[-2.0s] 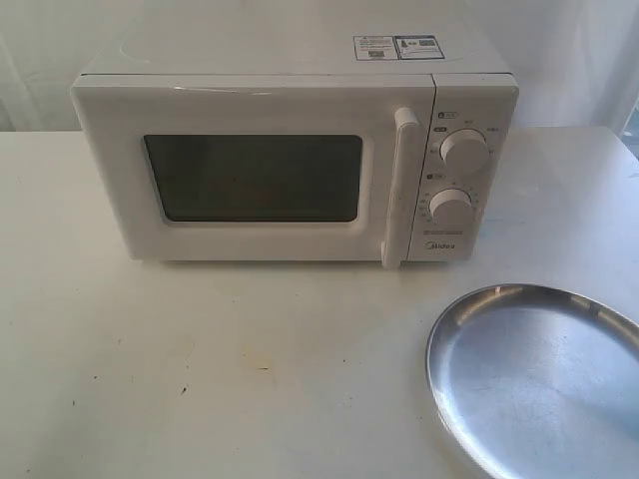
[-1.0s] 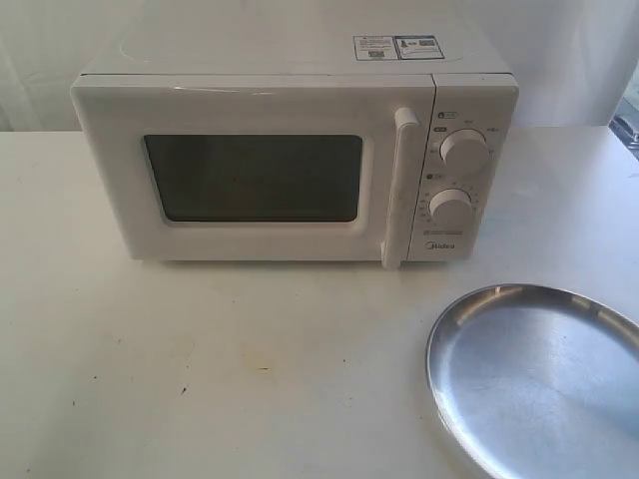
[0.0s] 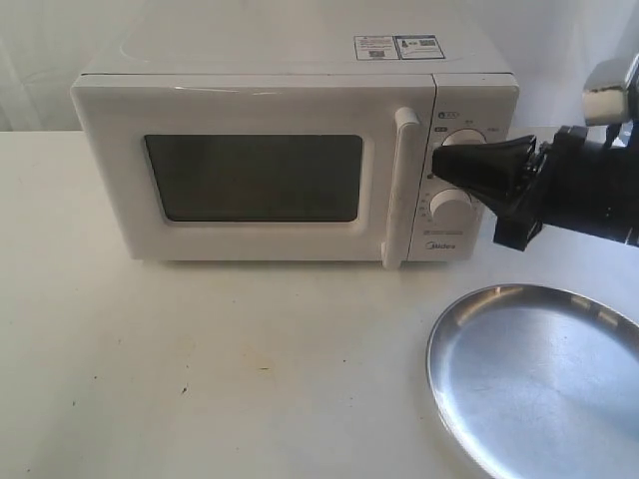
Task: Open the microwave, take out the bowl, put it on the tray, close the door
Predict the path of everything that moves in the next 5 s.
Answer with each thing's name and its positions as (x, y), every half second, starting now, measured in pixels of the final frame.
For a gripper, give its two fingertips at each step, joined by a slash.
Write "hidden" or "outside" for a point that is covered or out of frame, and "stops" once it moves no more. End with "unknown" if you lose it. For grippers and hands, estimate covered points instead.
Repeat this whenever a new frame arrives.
white microwave door: (257, 170) (257, 170) (257, 170) (257, 170) (255, 180) (253, 201) (252, 203) (247, 215) (238, 228) (229, 241) (198, 269)
black robot gripper: (433, 165)/(435, 155) (419, 184)/(437, 165) (401, 189)/(428, 165) (387, 178)/(412, 160) (377, 200)/(395, 187) (360, 248)/(369, 230) (369, 275)/(388, 247) (423, 264)/(427, 254) (416, 285)/(417, 279) (393, 316)/(395, 310) (349, 329)/(351, 323)

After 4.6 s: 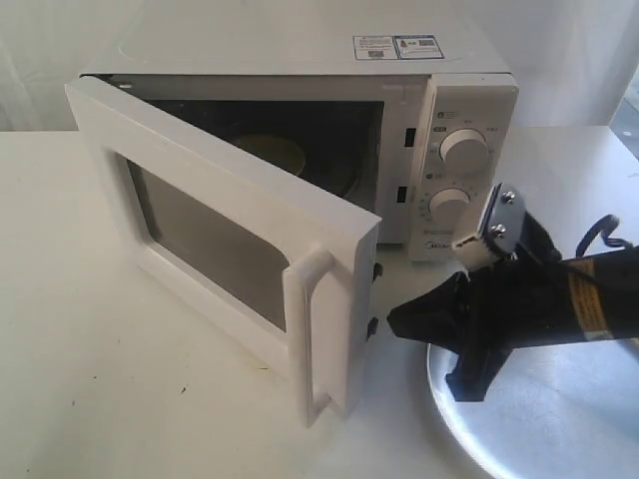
white microwave door: (228, 243) (191, 275) (133, 283) (72, 287) stops
cream bowl: (256, 171) (256, 171) (256, 171) (256, 171) (256, 171) (256, 171) (259, 173) (511, 257) (538, 309) (564, 361) (569, 371)
black robot gripper: (388, 322)/(390, 316) (339, 331)/(341, 324) (305, 278)/(309, 270) (273, 215)/(279, 207) (234, 200)/(280, 166) (238, 195)/(279, 163) (240, 186)/(258, 173) (469, 264)/(484, 254) (492, 319)/(507, 308) (515, 373)/(531, 361) (518, 382)/(537, 366)

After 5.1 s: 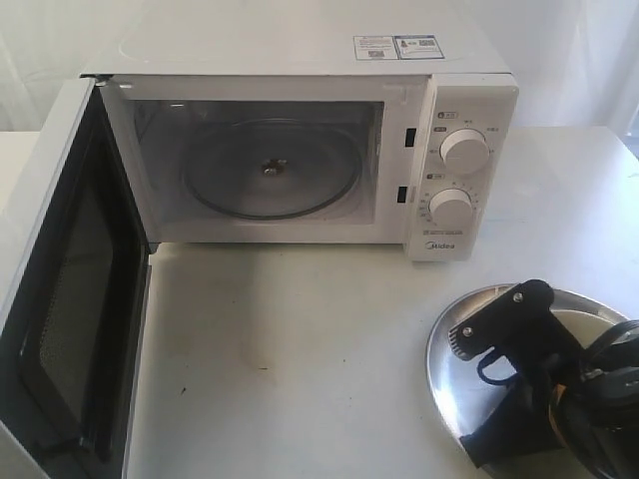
white microwave door: (70, 287) (70, 287) (70, 287) (70, 287) (70, 287) (70, 287) (113, 260) (185, 215) (257, 170) stops
black robot gripper: (517, 381)/(537, 365) (491, 371)/(549, 344) (368, 246)/(408, 228) (178, 103)/(185, 89) (106, 127)/(120, 101) (34, 150)/(54, 113) (83, 150)/(104, 117) (212, 135)/(229, 115) (341, 120)/(355, 114) (205, 53)/(214, 46) (394, 206)/(399, 192)

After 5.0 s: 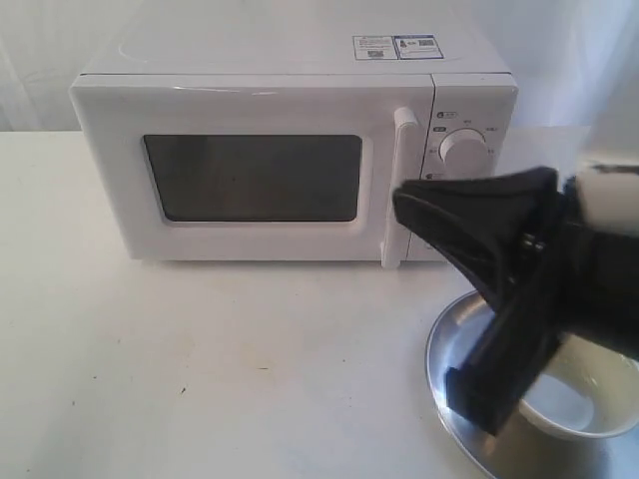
black robot gripper: (394, 206)/(399, 192) (485, 237)/(494, 217) outside outside outside outside outside outside outside outside outside

